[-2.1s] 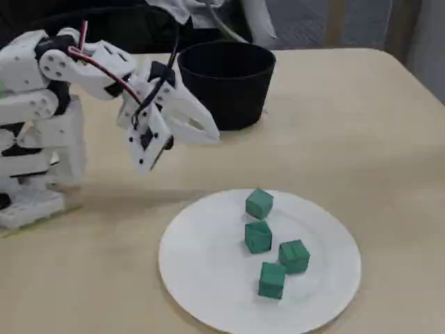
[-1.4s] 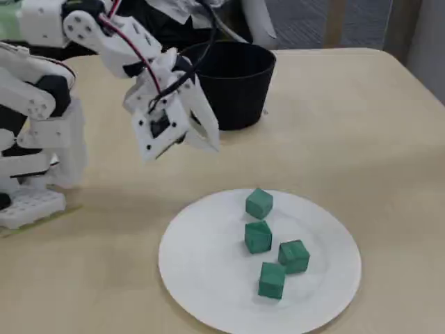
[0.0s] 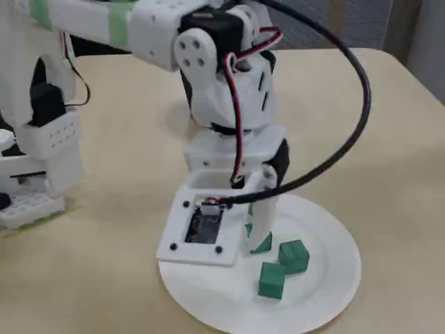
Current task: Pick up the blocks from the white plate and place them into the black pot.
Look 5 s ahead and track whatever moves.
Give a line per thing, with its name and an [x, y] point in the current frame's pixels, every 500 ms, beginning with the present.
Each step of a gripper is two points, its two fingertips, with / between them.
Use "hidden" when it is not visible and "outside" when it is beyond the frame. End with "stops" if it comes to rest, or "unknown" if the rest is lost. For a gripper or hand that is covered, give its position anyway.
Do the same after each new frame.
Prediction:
green cube: [272, 280] [272, 280] [272, 280] [272, 280] [273, 279] [310, 55] [220, 47] hidden hidden hidden hidden
gripper: [251, 250]/[251, 250] [236, 250]/[291, 256] [234, 269]/[291, 281] [252, 282]/[286, 289] [263, 287]/[281, 290] [303, 65]/[320, 55] [218, 57]/[227, 48] [219, 66]/[227, 58] [232, 64]/[239, 57] [245, 125]/[245, 125] [244, 205]/[244, 205]

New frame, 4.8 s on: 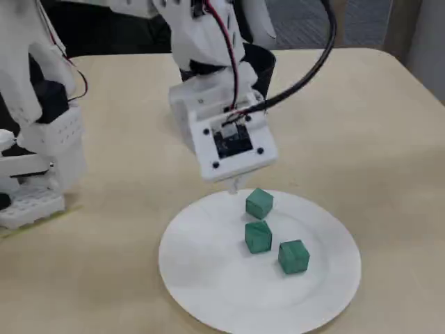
green cube: [294, 257] [294, 257] [294, 257] hidden hidden hidden hidden [234, 16] hidden hidden hidden
gripper: [236, 189]/[236, 189] [263, 225]/[263, 225] [272, 241]/[311, 231] [262, 249]/[313, 242] [267, 260]/[304, 258] [287, 256]/[305, 255] [316, 56]/[329, 45] [234, 26]/[242, 16] [229, 46]/[237, 37] [225, 55]/[243, 36] [250, 102]/[250, 102]

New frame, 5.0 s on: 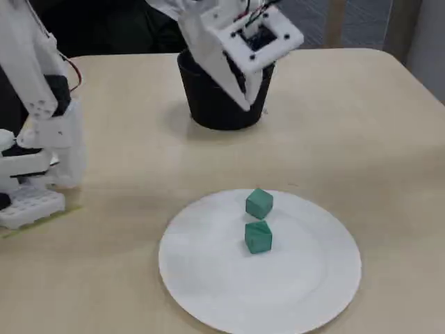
green cube: [258, 237] [258, 237] [258, 237] [255, 238] [251, 239] [248, 240] [259, 156] [269, 72] hidden [232, 42] [237, 35]
gripper: [250, 102]/[250, 102] [237, 177]/[237, 177] [245, 198]/[245, 198] [231, 224]/[266, 211] [236, 238]/[276, 226] [237, 246]/[255, 241] [267, 209]/[284, 202] [270, 84]/[283, 75] [222, 26]/[230, 14] [221, 45]/[227, 33] [238, 42]/[244, 31]

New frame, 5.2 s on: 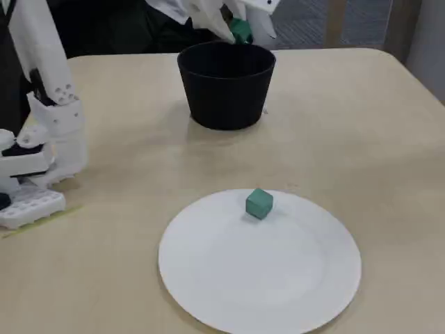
green cube: [259, 204] [259, 204] [259, 204] [259, 204] [259, 204] [259, 204] [259, 204] [260, 205] [272, 196] [306, 123] [252, 13]
gripper: [236, 41]/[243, 31] [222, 52]/[238, 33] [237, 84]/[237, 84] [230, 135]/[230, 135] [237, 156]/[237, 156] [242, 170]/[277, 179] [231, 185]/[266, 200] [241, 200]/[276, 216] [255, 211]/[267, 217] [319, 125]/[335, 118] [247, 17]/[255, 6]

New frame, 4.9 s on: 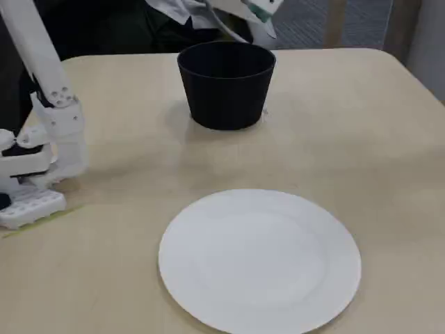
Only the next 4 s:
green cube: [259, 8] [225, 33] hidden hidden hidden hidden hidden hidden hidden
gripper: [262, 20]/[270, 9] [228, 43]/[235, 33] [240, 58]/[254, 41] [268, 88]/[268, 88] [228, 120]/[228, 120] [209, 146]/[209, 146] [207, 151]/[207, 151] [210, 147]/[210, 147] [213, 144]/[213, 144]

